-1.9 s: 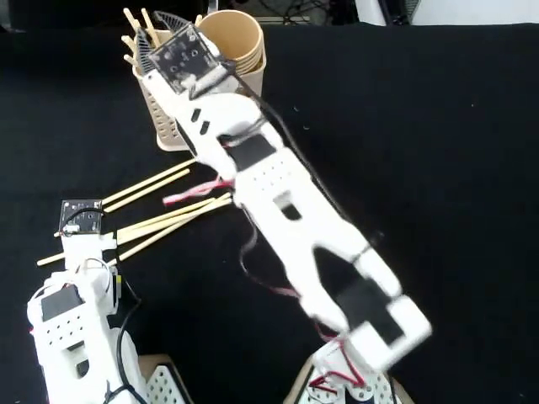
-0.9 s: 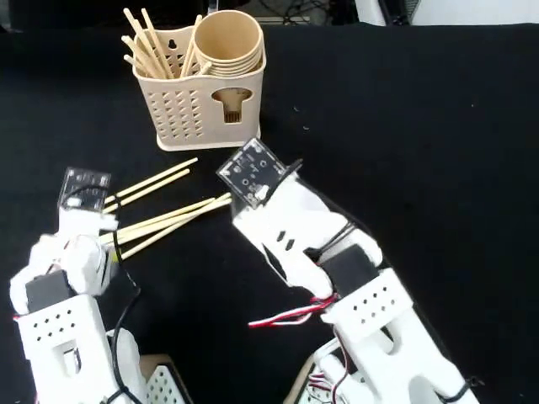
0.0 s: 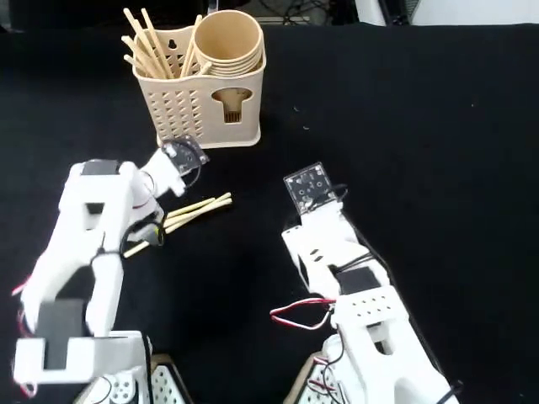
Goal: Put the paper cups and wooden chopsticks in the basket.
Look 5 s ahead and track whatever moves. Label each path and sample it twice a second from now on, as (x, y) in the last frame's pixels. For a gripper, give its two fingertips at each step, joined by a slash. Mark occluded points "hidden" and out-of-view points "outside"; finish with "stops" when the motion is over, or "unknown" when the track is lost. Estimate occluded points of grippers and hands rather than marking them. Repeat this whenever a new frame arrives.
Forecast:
wooden chopstick: (155, 225) (155, 225) (157, 228) (150, 231) (190, 229) (188, 178) (184, 135) (175, 119) (151, 81) (130, 52) (132, 34)
wooden chopstick: (115, 240) (115, 240) (116, 239) (111, 242) (152, 238) (160, 199) (166, 165) (161, 145) (148, 100) (132, 66) (134, 45)
wooden chopstick: (141, 224) (141, 224) (148, 230) (141, 234) (181, 230) (177, 196) (169, 187) (149, 258) stops
wooden chopstick: (164, 233) (164, 233) (161, 233) (154, 234) (194, 227) hidden hidden (150, 260) (152, 265) stops
left gripper: (132, 210)/(154, 237) (138, 221)/(155, 245) (145, 227)/(151, 239) (142, 230)/(147, 239) (178, 226)/(182, 235) (177, 184)/(182, 190) (175, 147)/(182, 151) (166, 128)/(174, 131) (144, 78)/(155, 79) (110, 20)/(125, 20) (106, 0)/(120, 0)
right gripper: (288, 219)/(301, 211) (288, 219)/(301, 211) (288, 219)/(301, 211) (288, 219)/(301, 211) (288, 219)/(301, 211) (296, 212)/(308, 207) (302, 207)/(314, 203) stops

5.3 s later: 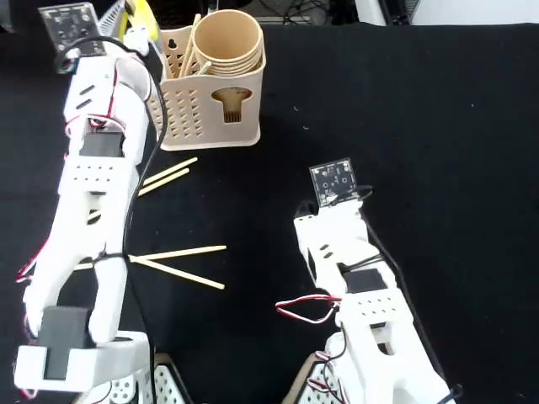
wooden chopstick: (152, 41) (161, 52) (164, 60) (165, 65) stops
wooden chopstick: (155, 50) (160, 63) (160, 71) (160, 77) stops
wooden chopstick: (149, 258) (149, 258) (149, 258) (149, 258) (149, 258) (149, 257) (151, 258) (148, 253) (141, 217) (132, 157) (122, 96)
wooden chopstick: (152, 265) (152, 265) (152, 265) (152, 265) (151, 266) (151, 264) (151, 253) (146, 250) (138, 239) (124, 235) (111, 231)
left gripper: (128, 0)/(139, 0) (139, 11)/(159, 8) (128, 37)/(149, 35) (122, 97)/(142, 103) (154, 243)/(167, 271) (155, 249)/(169, 280) (156, 249)/(165, 268) (155, 247)/(160, 257) (145, 210)/(150, 217) (132, 143)/(139, 148) (118, 76)/(127, 79)

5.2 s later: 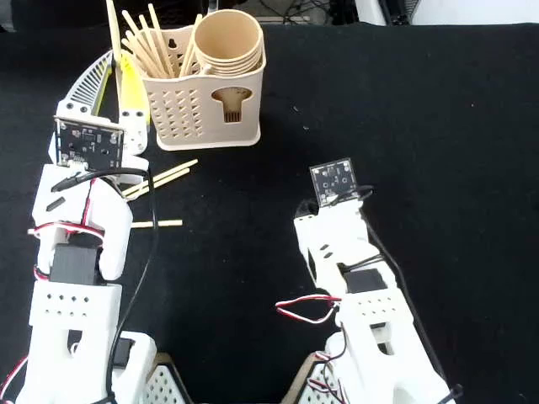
wooden chopstick: (119, 72) (136, 188) (138, 233) stops
wooden chopstick: (105, 230) (105, 230) (105, 230) (104, 235) (103, 240) stops
left gripper: (113, 50)/(123, 51) (136, 182)/(143, 188) (140, 228)/(145, 237) (139, 229)/(144, 239) (138, 231)/(143, 241) (136, 227)/(144, 240) (136, 224)/(149, 247) (137, 225)/(153, 254) (138, 226)/(153, 253) (139, 226)/(152, 247) (141, 225)/(148, 237)

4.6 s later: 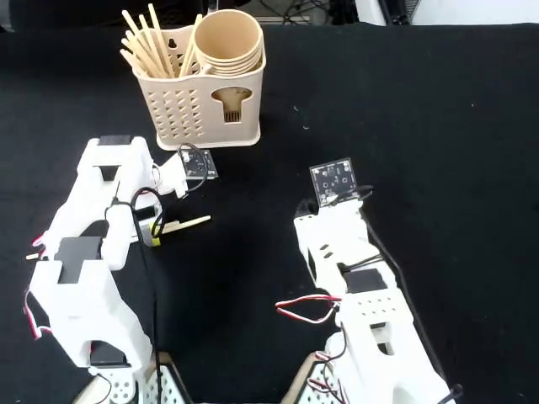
wooden chopstick: (135, 236) (134, 233) (132, 234) (132, 234) (132, 234) (132, 233) (126, 219) (109, 177) (95, 109) (97, 60) (121, 51)
wooden chopstick: (103, 240) (103, 239) (99, 244) (99, 243) (100, 242) (99, 240) (93, 228) (86, 190) (82, 108) (91, 50) (117, 45)
left gripper: (139, 226)/(151, 246) (141, 225)/(147, 235) (141, 226)/(145, 236) (142, 226)/(146, 236) (142, 226)/(147, 236) (141, 225)/(145, 234) (133, 212)/(137, 220) (115, 167)/(122, 174) (83, 84)/(93, 86) (71, 25)/(84, 23) (98, 14)/(110, 13)

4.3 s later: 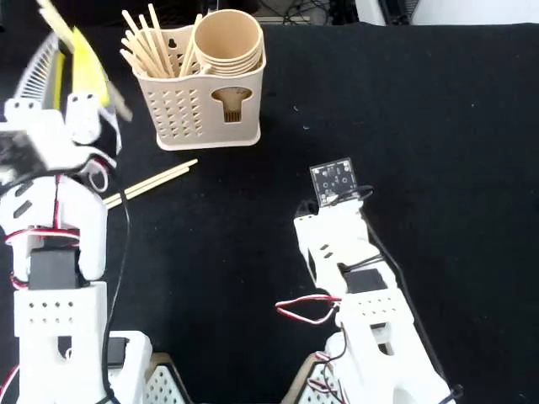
wooden chopstick: (88, 64) (112, 55) (136, 46) (158, 46) (164, 63) stops
wooden chopstick: (80, 52) (106, 47) (133, 41) (157, 45) (160, 71) (160, 75) stops
left gripper: (61, 29)/(74, 27) (87, 18)/(100, 17) (114, 8)/(125, 8) (138, 6)/(155, 4) (126, 37)/(152, 36) (91, 153)/(111, 152) (60, 264)/(74, 260) (53, 291)/(65, 283) (53, 296)/(64, 288) stops
right gripper: (302, 203)/(314, 199) (302, 202)/(314, 199) (302, 202)/(314, 199) (302, 201)/(314, 199) (302, 201)/(314, 199) (273, 202)/(285, 196) (234, 195)/(244, 184) (174, 203)/(179, 186) (149, 206)/(151, 185) (138, 205)/(135, 184) (140, 206)/(135, 191)

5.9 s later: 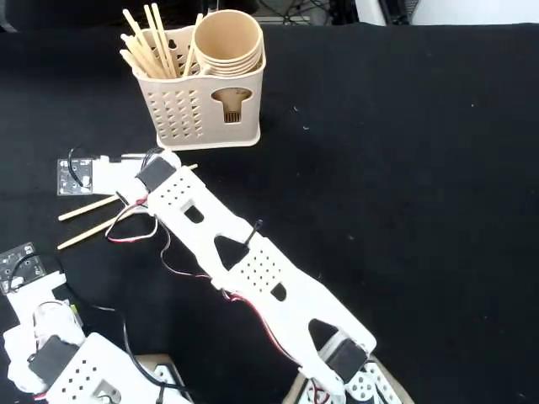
wooden chopstick: (128, 192) (138, 218) (132, 203) (131, 196) (131, 196) (136, 205) (156, 241) stops
wooden chopstick: (126, 215) (147, 233) (147, 236) (147, 236) (147, 236) (149, 239) (156, 250) (156, 250) (156, 251) (155, 249) (154, 247)
right gripper: (138, 209)/(137, 183) (153, 228)/(142, 211) (148, 218)/(144, 195) (150, 221)/(142, 192) (151, 194)/(153, 169) (157, 209)/(155, 187) (166, 230)/(156, 212) (162, 237)/(151, 218) (167, 240)/(153, 223) (165, 241)/(155, 229) (163, 239)/(157, 232)

